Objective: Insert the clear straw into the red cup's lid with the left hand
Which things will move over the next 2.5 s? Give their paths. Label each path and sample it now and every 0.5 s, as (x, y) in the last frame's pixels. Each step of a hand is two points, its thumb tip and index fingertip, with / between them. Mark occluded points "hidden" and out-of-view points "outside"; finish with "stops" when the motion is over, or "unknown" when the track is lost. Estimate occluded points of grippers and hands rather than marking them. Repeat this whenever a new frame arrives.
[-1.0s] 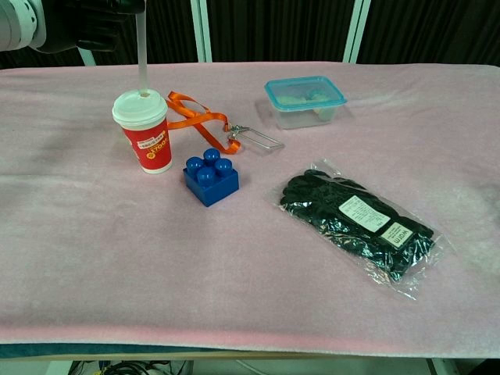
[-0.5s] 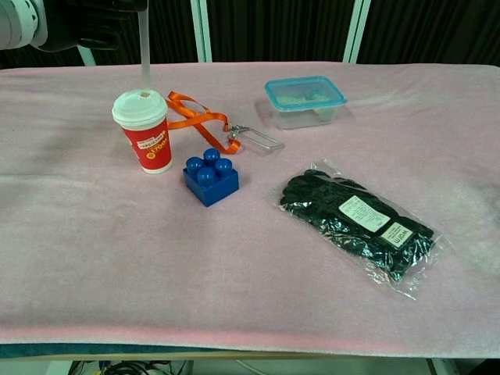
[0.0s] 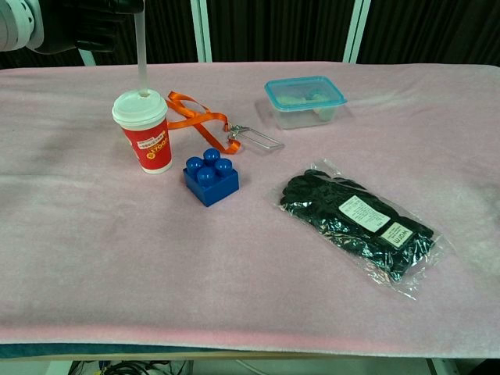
clear straw: (141, 43) (142, 46) (145, 54) (151, 72) (144, 94) (143, 94)
left robot hand: (140, 0)/(140, 6) (141, 0)/(140, 9) (143, 3)/(142, 12) (145, 6)/(145, 16) (133, 1)/(136, 18) (98, 0)/(110, 38)

